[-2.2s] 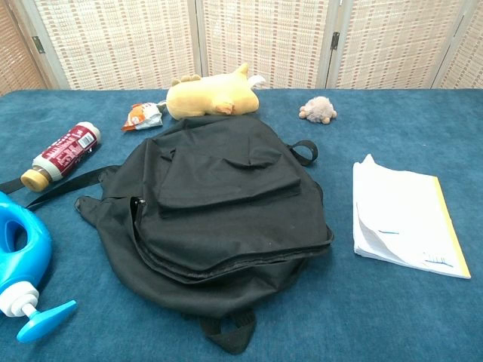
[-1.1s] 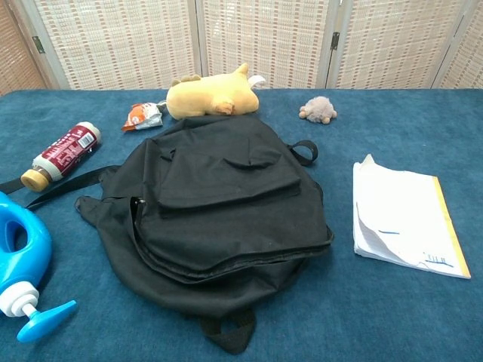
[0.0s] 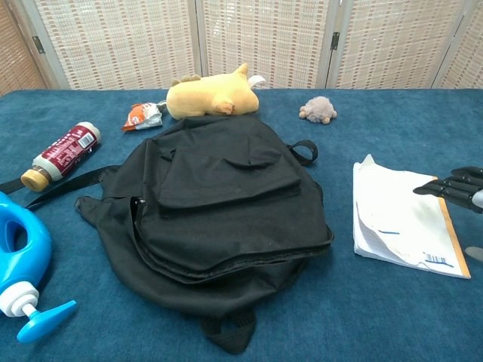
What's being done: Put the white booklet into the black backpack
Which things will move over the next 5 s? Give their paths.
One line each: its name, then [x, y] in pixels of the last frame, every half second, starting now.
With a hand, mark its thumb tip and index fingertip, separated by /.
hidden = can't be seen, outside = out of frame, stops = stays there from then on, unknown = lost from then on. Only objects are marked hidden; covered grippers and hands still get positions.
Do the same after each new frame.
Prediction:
white booklet: [405, 217] [389, 217] [380, 216] [380, 216] [379, 215] [371, 207] [362, 193] [358, 187] [361, 186] [368, 187] [407, 150]
right robot hand: [466, 250]/[414, 191] [439, 254]/[385, 196] [445, 248]/[390, 190] [429, 243]/[379, 189] [425, 244]/[371, 190] [411, 231]/[364, 179] [396, 212]/[347, 163] [389, 203]/[345, 164] [389, 202]/[361, 179] [394, 204]/[381, 193] [440, 146]/[427, 134]

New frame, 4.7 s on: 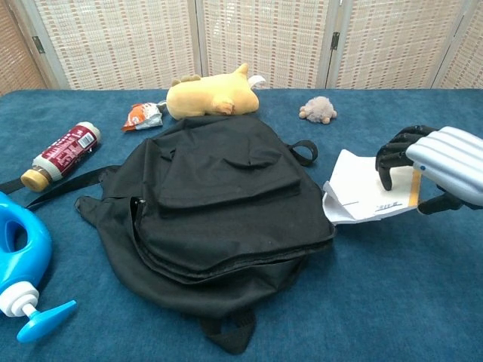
white booklet: [372, 186] [430, 126] [447, 48] [449, 55] [451, 65] [453, 70] [447, 57] [409, 78] [302, 133] [225, 164] [190, 196]
black backpack: [211, 217] [211, 217] [211, 217] [211, 217] [211, 217] [211, 216] [210, 209] [213, 191] stops
left robot hand: outside outside [41, 208]/[109, 134] [131, 239]/[194, 177] [178, 265]/[233, 210] [208, 235]/[218, 215] [205, 171]/[209, 152] [194, 105]/[189, 89] [194, 91]/[190, 77] [192, 91]/[187, 79] [189, 93]/[185, 82]
right robot hand: [401, 201]/[389, 189] [466, 110]/[453, 97] outside outside outside outside outside outside [347, 110]/[326, 87] [263, 135]/[250, 114] [223, 164]/[215, 148]

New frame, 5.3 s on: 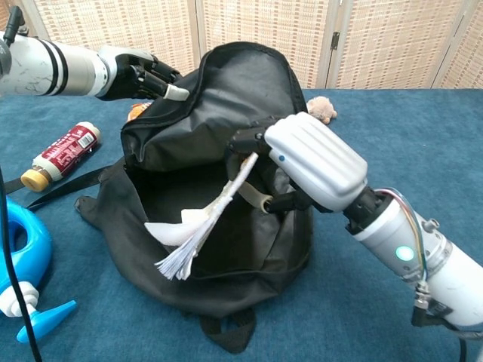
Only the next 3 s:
white booklet: [208, 216] [235, 219] [216, 204] [205, 198] [213, 200] [220, 208] hidden
black backpack: [211, 189] [211, 186] [211, 186] [211, 186] [211, 187] [210, 199] [210, 213]
left robot hand: [187, 95]/[183, 83] [180, 94]/[177, 81] [181, 94]/[178, 81] [183, 94]/[179, 81] [181, 96]/[178, 83] [179, 104]/[185, 101] [160, 110]/[172, 103]
right robot hand: [239, 186]/[232, 176] [272, 210]/[260, 196] [252, 200]/[241, 187] [239, 195]/[228, 185] [255, 204]/[219, 153] [321, 213]/[267, 137] [419, 215]/[360, 127]

